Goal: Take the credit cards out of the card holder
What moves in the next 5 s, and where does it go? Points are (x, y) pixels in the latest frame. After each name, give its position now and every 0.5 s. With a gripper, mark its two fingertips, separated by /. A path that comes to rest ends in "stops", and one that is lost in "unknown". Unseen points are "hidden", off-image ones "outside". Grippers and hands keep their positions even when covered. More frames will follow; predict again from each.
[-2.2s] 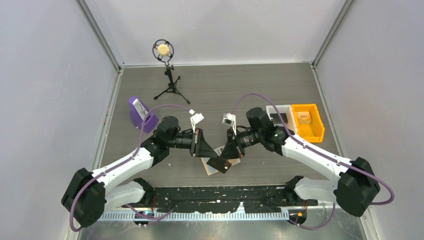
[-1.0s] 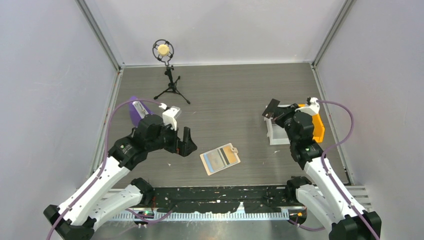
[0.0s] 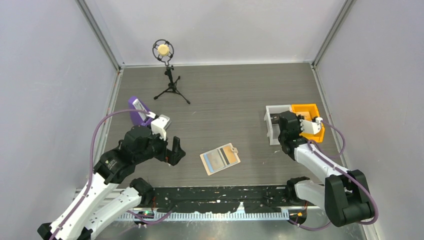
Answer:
robot's left gripper: (168, 143)/(185, 152) (167, 144)/(185, 153) (167, 144)/(184, 153) (167, 144)/(184, 153) (167, 144)/(184, 153) (167, 144)/(184, 153) (173, 151)/(189, 157) (180, 156)/(194, 156) (180, 156)/(193, 155) stops
robot's right gripper: (286, 116)/(286, 116) (283, 119)/(283, 119) (280, 119)/(280, 120) (280, 115)/(281, 120) (280, 114)/(282, 122) (279, 109)/(283, 117) (259, 101)/(265, 104) (222, 150)/(227, 149) (212, 162)/(221, 157) (211, 165)/(221, 158) (212, 166)/(222, 158)

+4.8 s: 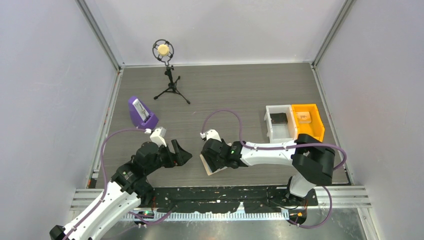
robot's left gripper: (178, 156)/(191, 154) (178, 156)/(191, 154) (178, 157)/(191, 155) (182, 157)/(194, 155) (176, 153)/(189, 150) (172, 152)/(185, 149) (172, 152)/(185, 149) (172, 152)/(185, 149) (170, 152)/(184, 148) (172, 152)/(185, 148) (180, 154)/(190, 152)
robot's right gripper: (212, 165)/(222, 158) (211, 166)/(221, 159) (210, 164)/(219, 159) (211, 161)/(218, 158) (206, 159)/(217, 153) (207, 164)/(218, 156) (207, 165)/(218, 157) (207, 165)/(218, 157) (207, 167)/(217, 159) (204, 165)/(213, 159) (206, 162)/(212, 159)

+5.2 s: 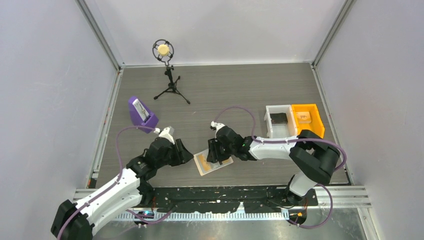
robot's left gripper: (186, 156)/(192, 155) (196, 157)/(198, 156) (199, 158)/(201, 158) (203, 157)/(204, 156) (205, 157)/(206, 156) (200, 152)/(202, 152) (197, 157)/(199, 156) (196, 159)/(198, 159) (197, 159)/(199, 158) stops

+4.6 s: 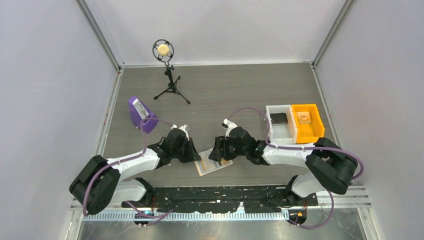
robot's right gripper: (209, 157)/(218, 156) (204, 164)/(217, 156) (207, 166)/(219, 157) (211, 163)/(219, 156) (216, 155)/(225, 150) (225, 151)/(232, 147) (217, 155)/(220, 153) (215, 162)/(218, 161) stops

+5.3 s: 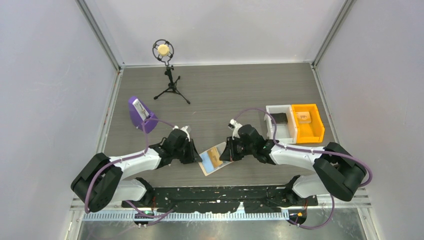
orange credit card: (215, 157) (223, 150) (220, 155) (218, 161) (218, 163) (219, 154) (216, 137) (215, 132) (215, 131) (246, 113) (279, 103)
robot's left gripper: (200, 160)/(201, 159) (199, 154)/(204, 153) (201, 145)/(210, 146) (208, 150)/(213, 153) (212, 154)/(213, 154) (211, 147)/(212, 147) (206, 133)/(206, 133) (205, 128)/(205, 128) (204, 129)/(205, 129) (195, 136)/(205, 133) (187, 142)/(201, 145)
robot's right gripper: (221, 158)/(221, 158) (228, 152)/(228, 152) (227, 154)/(227, 154) (226, 162)/(226, 162) (225, 163)/(226, 163) (226, 148)/(232, 143) (226, 140)/(230, 139) (224, 137)/(227, 137) (225, 135)/(225, 135) (250, 115)/(250, 115) (286, 105)/(286, 105)

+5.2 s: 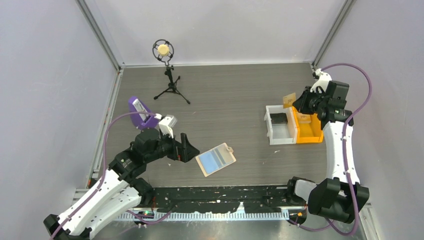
orange credit card: (290, 100) (309, 105) (305, 110) (303, 112) (303, 113) (304, 116) stops
robot's left gripper: (184, 146)/(199, 151) (181, 148)/(195, 155) (179, 147)/(193, 156) (177, 146)/(192, 155) (176, 146)/(191, 154) (176, 145)/(191, 154) (176, 146)/(191, 154) (176, 146)/(191, 154) (168, 149)/(185, 154) (151, 144)/(171, 147) (147, 144)/(167, 146)
robot's right gripper: (294, 104)/(294, 104) (313, 108)/(313, 108) (312, 113)/(312, 113) (307, 114)/(307, 114) (306, 113)/(307, 113) (305, 114)/(309, 114) (310, 110)/(314, 112) (300, 106)/(306, 107) (259, 114)/(265, 115) (229, 148)/(238, 144) (202, 162)/(213, 154)

